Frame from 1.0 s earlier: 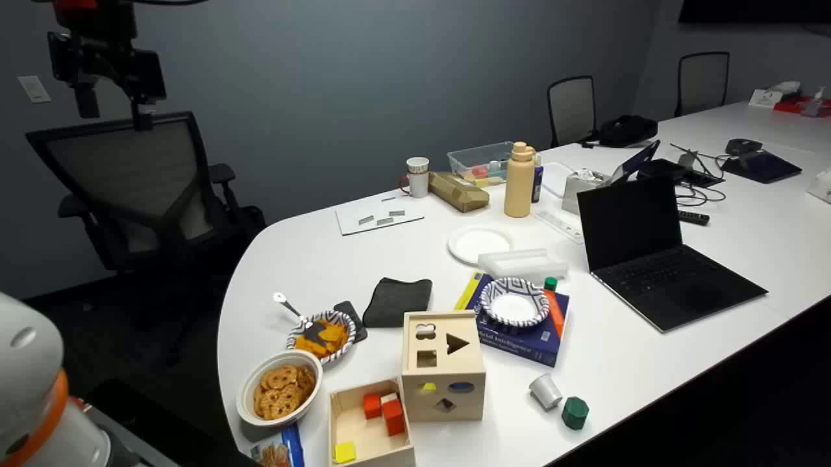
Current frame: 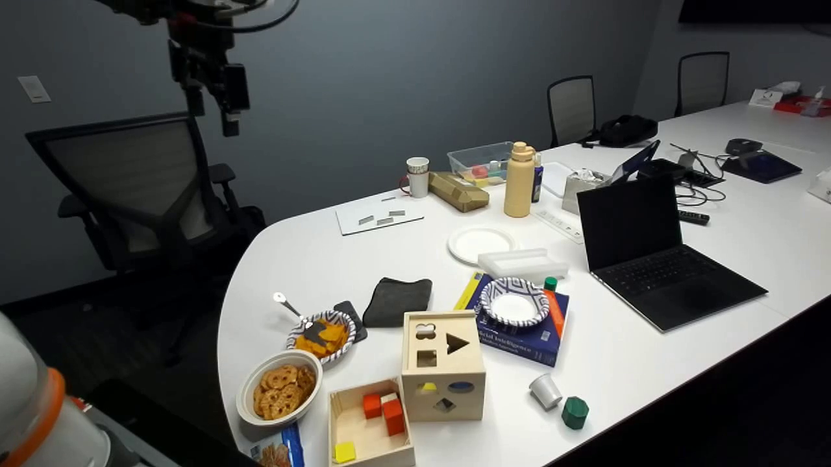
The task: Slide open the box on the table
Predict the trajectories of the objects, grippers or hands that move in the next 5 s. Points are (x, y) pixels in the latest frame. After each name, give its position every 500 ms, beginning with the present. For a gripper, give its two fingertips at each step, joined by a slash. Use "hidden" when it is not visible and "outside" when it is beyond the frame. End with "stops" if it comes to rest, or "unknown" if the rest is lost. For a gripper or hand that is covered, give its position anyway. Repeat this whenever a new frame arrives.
gripper: (230, 135)/(197, 117) (283, 163)/(269, 140) (323, 206)/(325, 177) (361, 245)/(376, 215) (383, 289)/(400, 259) (398, 316)/(415, 288) (405, 333)/(421, 306) (400, 346)/(419, 319) (395, 358)/(415, 332) (397, 359)/(417, 332) (402, 362)/(422, 336)

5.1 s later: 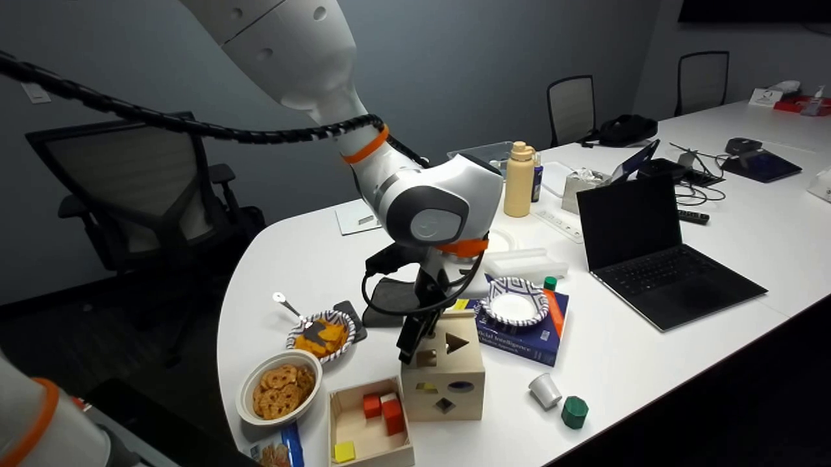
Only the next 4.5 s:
wooden sliding lid with shape holes: (441, 345) (447, 345) (456, 345) (462, 345) (467, 345) (474, 349) (481, 352) (485, 355) stops
gripper: (406, 361)/(426, 335) (413, 359)/(432, 332) (422, 358)/(440, 331) (430, 357)/(448, 330) (435, 356)/(453, 330) (442, 360)/(460, 333) (450, 362)/(468, 335) (454, 362)/(473, 336) (461, 356)/(479, 331) (466, 319)/(485, 292)

